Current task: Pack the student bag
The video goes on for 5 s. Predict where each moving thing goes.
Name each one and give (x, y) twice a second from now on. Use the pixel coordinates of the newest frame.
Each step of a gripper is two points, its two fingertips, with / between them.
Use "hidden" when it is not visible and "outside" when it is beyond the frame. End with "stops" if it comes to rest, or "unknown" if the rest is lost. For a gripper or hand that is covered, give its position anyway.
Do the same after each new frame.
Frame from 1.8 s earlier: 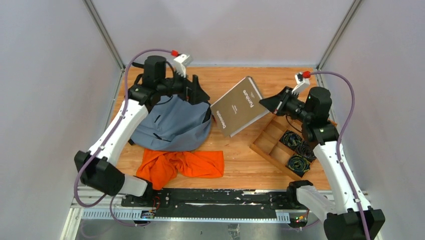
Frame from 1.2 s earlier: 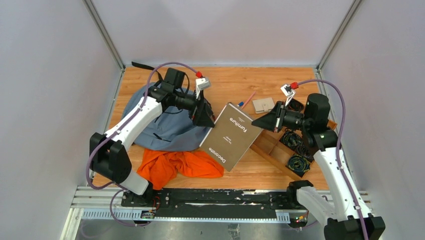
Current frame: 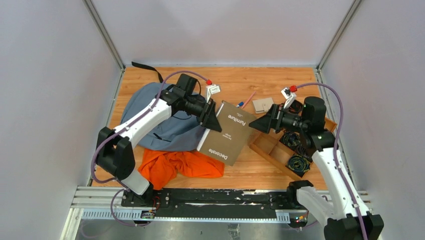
Decorate Furniture book: (226, 133) (217, 111) (214, 102) (216, 105) (216, 105) (216, 102) (215, 105) (215, 107) (215, 109) (219, 111) (219, 130)
robot's left gripper: (220, 127)/(222, 130) (205, 100)/(209, 96) (201, 106)/(206, 100) (205, 106)/(209, 100) (207, 105)/(211, 98) (205, 102)/(209, 96) (204, 106)/(209, 100) (205, 108)/(209, 102) (205, 111)/(209, 106) (191, 110)/(203, 96) (185, 94)/(196, 105)
robot's right gripper: (250, 123)/(258, 122) (258, 124)/(272, 124) (248, 131)/(260, 128) (233, 143)/(245, 128) (226, 134)/(238, 117) (225, 131)/(237, 114) (231, 133)/(246, 116) (221, 135)/(233, 117) (218, 126)/(225, 116) (226, 125)/(231, 119) (243, 129)/(248, 122)

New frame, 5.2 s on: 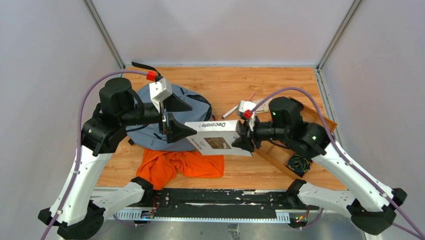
Decorate Furniture book: (218, 138) (209, 148) (207, 148) (207, 142) (202, 106) (209, 92) (210, 91) (207, 91) (205, 91) (236, 97) (270, 104)
robot's left gripper: (192, 108)/(198, 130) (204, 126)/(208, 144) (212, 141)/(212, 148) (212, 138)/(213, 142) (194, 98)/(198, 98) (199, 88)/(199, 86) (199, 86)/(199, 84) (199, 89)/(199, 87) (195, 88)/(196, 87) (189, 94)/(202, 88) (193, 114)/(212, 118)
robot's right gripper: (232, 144)/(234, 136) (223, 151)/(223, 144) (223, 149)/(223, 142) (232, 143)/(234, 124) (244, 123)/(258, 115) (239, 116)/(241, 116) (236, 106)/(233, 109) (223, 96)/(220, 100) (219, 99)/(217, 101) (243, 102)/(241, 105) (276, 113)/(281, 116)

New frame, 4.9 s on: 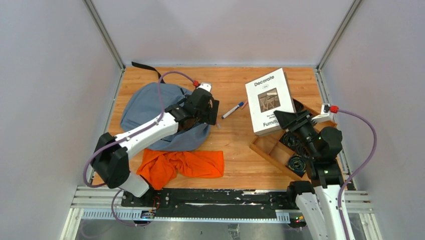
Decorate Furniture book: (271, 101) (266, 121) (245, 117) (224, 113) (200, 115) (191, 121) (182, 122) (180, 121) (183, 122) (185, 123) (181, 122)
blue-grey backpack: (167, 118) (167, 118) (168, 118) (169, 118) (172, 119) (174, 119) (175, 119) (177, 119) stops
robot's left gripper: (194, 113)/(213, 116) (193, 113)/(209, 116) (202, 111)/(203, 112) (179, 89)/(179, 89) (181, 91)/(181, 91) (178, 90)/(179, 90) (186, 93)/(186, 93) (187, 94)/(187, 94) (188, 95)/(188, 95) stops
robot's right gripper: (276, 110)/(280, 113) (271, 124)/(276, 128) (267, 124)/(272, 126) (238, 114)/(240, 116) (212, 115)/(215, 117) (202, 116)/(206, 118) (184, 114)/(188, 116) (178, 109)/(187, 115) (189, 118)/(202, 121) (201, 121)/(217, 121) (204, 135)/(205, 134)

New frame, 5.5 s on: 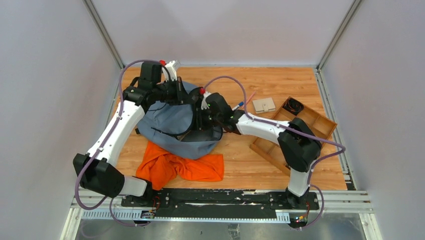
robot's left gripper: (193, 101)/(193, 101) (200, 126)/(209, 127) (169, 99)/(181, 97) (172, 116)/(183, 116) (179, 118)/(185, 118) (187, 119)/(189, 119) (174, 105)/(181, 105) (172, 109)/(179, 107) (171, 112)/(183, 113) (165, 108)/(178, 109) (165, 107)/(178, 108)
robot's right gripper: (190, 128)/(194, 127) (221, 126)/(227, 125) (204, 125)/(210, 124) (206, 130)/(212, 129) (206, 126)/(212, 125) (198, 112)/(204, 112) (185, 95)/(190, 95) (188, 113)/(193, 113) (183, 110)/(192, 110) (176, 99)/(183, 102) (175, 93)/(177, 97)

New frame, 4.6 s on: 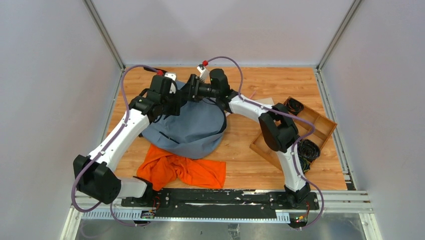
white marker with blue cap: (232, 110) hidden hidden (232, 110) (232, 110) (232, 110) (232, 110) (231, 110) (190, 104) (184, 106) (179, 108)
robot's left gripper: (165, 108)/(178, 109) (164, 106)/(176, 107) (169, 104)/(170, 104) (162, 102)/(162, 102) (157, 101)/(157, 101) (156, 103)/(156, 103) (158, 104)/(159, 104) (160, 104)/(160, 104) (163, 103)/(163, 103) (169, 102)/(169, 102) (172, 104)/(172, 104)
robot's right gripper: (174, 95)/(180, 98) (176, 92)/(178, 97) (178, 94)/(180, 99) (204, 93)/(213, 96) (238, 109)/(248, 113) (231, 103)/(240, 109) (232, 109)/(237, 111) (232, 109)/(232, 109) (190, 102)/(190, 102) (176, 114)/(176, 114) (179, 101)/(179, 101)

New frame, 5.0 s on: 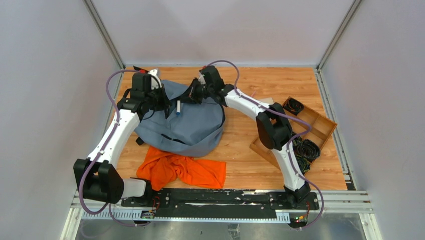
blue-grey backpack: (180, 119) (178, 119) (178, 119) (176, 118) (172, 118) (174, 117) (178, 116) (182, 116) (186, 116) (189, 115) (190, 115)
white marker with blue cap: (179, 108) hidden hidden hidden (157, 108) (162, 108) (169, 108) (175, 107) (178, 104) (181, 101) (182, 103)
red pen with clear cap: hidden hidden hidden hidden (220, 122) (223, 124) (228, 126) (235, 132) (242, 140) (248, 147) (245, 143)
robot's left gripper: (172, 104)/(172, 104) (173, 103)/(173, 103) (173, 104)/(173, 104) (165, 104)/(165, 104) (153, 102)/(153, 102) (155, 101)/(155, 101) (164, 102)/(164, 102) (185, 99)/(185, 99) (188, 97)/(188, 97) (179, 95)/(179, 95) (180, 96)/(180, 96)
robot's right gripper: (179, 100)/(179, 100) (173, 93)/(177, 98) (179, 100)/(183, 104) (225, 103)/(231, 103) (227, 128)/(234, 127) (219, 124)/(225, 123) (227, 125)/(227, 125) (240, 135)/(240, 135) (240, 131)/(243, 130) (241, 142)/(248, 140) (242, 140)/(242, 140)

